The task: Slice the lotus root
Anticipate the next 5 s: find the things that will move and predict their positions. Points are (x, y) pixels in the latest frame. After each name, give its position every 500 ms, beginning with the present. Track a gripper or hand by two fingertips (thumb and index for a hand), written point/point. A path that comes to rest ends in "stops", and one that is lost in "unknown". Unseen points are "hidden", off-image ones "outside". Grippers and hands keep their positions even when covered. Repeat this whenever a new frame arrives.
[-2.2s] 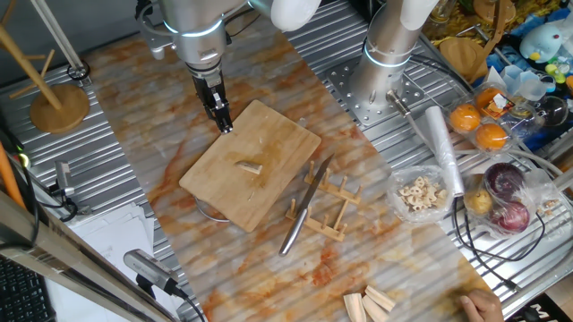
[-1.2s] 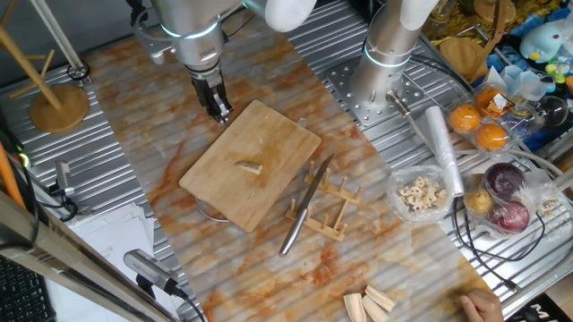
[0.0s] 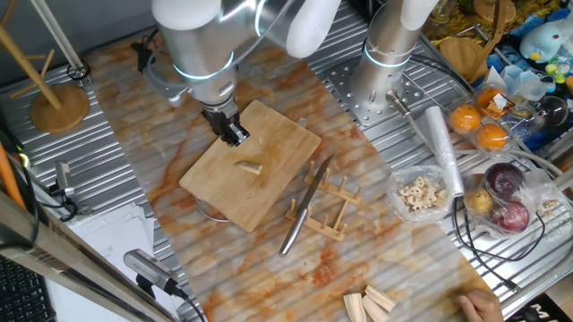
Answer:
steel kitchen knife: (304, 207) (304, 207) (304, 207) (304, 207) (302, 206) (296, 202) (293, 196) stops
wooden peg rack: (324, 203) (324, 203) (324, 203) (324, 203) (323, 202) (318, 200) (315, 198) stops
human hand: (460, 297)/(469, 292) (460, 297)/(469, 292) (459, 297)/(468, 292) (431, 284)/(438, 277) (363, 252)/(366, 240) (330, 237)/(333, 223) (323, 235)/(328, 221) stops
gripper: (231, 144)/(231, 144) (231, 144)/(231, 144) (231, 145)/(231, 145) (260, 160)/(260, 160) (285, 182)/(285, 182) (285, 180)/(285, 180) (288, 180)/(287, 180) (310, 185)/(297, 177) (315, 184)/(305, 179) (312, 179)/(305, 175) (311, 180)/(304, 176)

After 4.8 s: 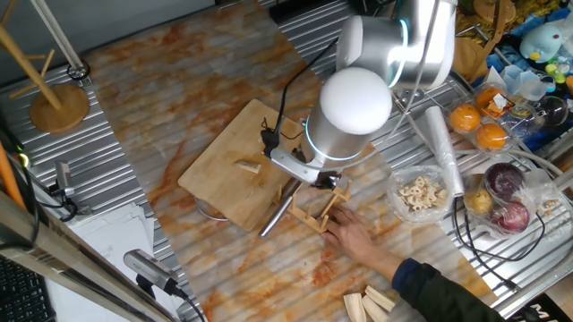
human hand: (322, 234)/(326, 220) (322, 234)/(326, 220) (322, 234)/(326, 220) (322, 234)/(326, 220) (322, 234)/(326, 220) (323, 235)/(326, 221) (323, 235)/(327, 221) (322, 236)/(327, 222) (341, 244)/(344, 232) (388, 262)/(384, 254) (397, 260)/(391, 256)
gripper: (311, 182)/(304, 178) (311, 180)/(304, 175) (311, 180)/(304, 176) (312, 183)/(300, 175) (312, 183)/(300, 174) (312, 183)/(300, 174) (312, 183)/(300, 174) (312, 182)/(300, 174) (306, 185)/(293, 177) stops

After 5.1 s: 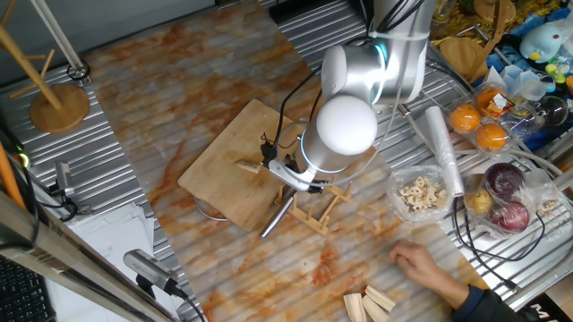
steel kitchen knife: (292, 195) (292, 195) (289, 193) (289, 193) (288, 192) (288, 186) (277, 177) (260, 167) (247, 165) (241, 161) (245, 156)
wooden peg rack: (313, 199) (313, 199) (313, 199) (313, 199) (313, 199) (313, 199) (314, 198) (319, 200) (345, 217) (360, 228) (359, 229)
human hand: (397, 259)/(391, 256) (396, 258)/(388, 254) (391, 255)/(389, 250) (390, 254)/(389, 249) (389, 254)/(390, 249) (384, 256)/(385, 248) (356, 257)/(356, 241) (325, 237)/(327, 222) (352, 254)/(348, 238) (375, 266)/(369, 249) (378, 264)/(371, 248)
gripper: (303, 187)/(290, 179) (302, 188)/(290, 180) (299, 186)/(293, 182) (299, 186)/(292, 183) (296, 184)/(295, 183) (300, 176)/(299, 176) (294, 165)/(293, 165) (274, 157)/(274, 157) (257, 156)/(256, 156) (255, 149)/(255, 149) (259, 151)/(259, 151)

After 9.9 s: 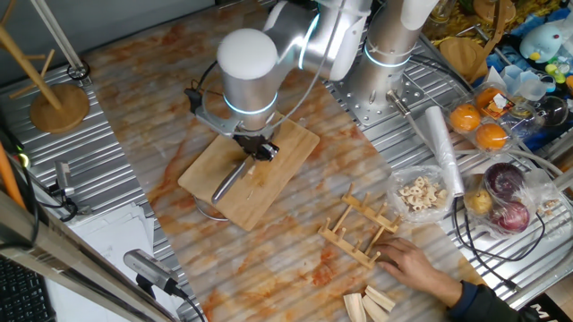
steel kitchen knife: (246, 164) (242, 171) (240, 170) (238, 168) (236, 167) (236, 170) (233, 170) (236, 158) (235, 158) stops
gripper: (256, 159)/(256, 159) (253, 165)/(252, 165) (251, 163)/(251, 163) (251, 160)/(250, 160) (248, 161)/(248, 161) (245, 167)/(245, 167) (243, 165)/(243, 164) (247, 150)/(247, 149) stops

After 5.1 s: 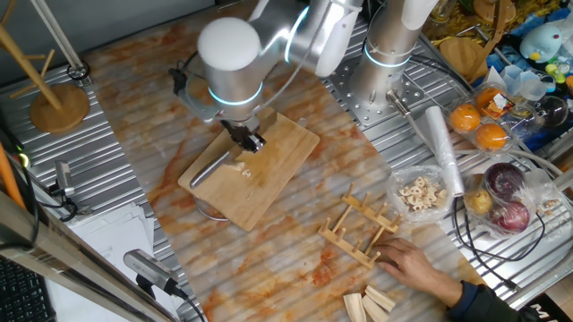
steel kitchen knife: (234, 153) (233, 153) (233, 154) (233, 154) (233, 156) (233, 157) (228, 163) (225, 165) (223, 167) (222, 170) (220, 159)
gripper: (244, 147)/(244, 147) (244, 145)/(244, 145) (244, 149)/(244, 149) (244, 150)/(244, 150) (244, 153)/(244, 152) (244, 155)/(243, 155) (237, 161)/(237, 161) (236, 163)/(236, 162) (232, 168)/(232, 168) (234, 166)/(233, 166) (233, 154)/(232, 153)

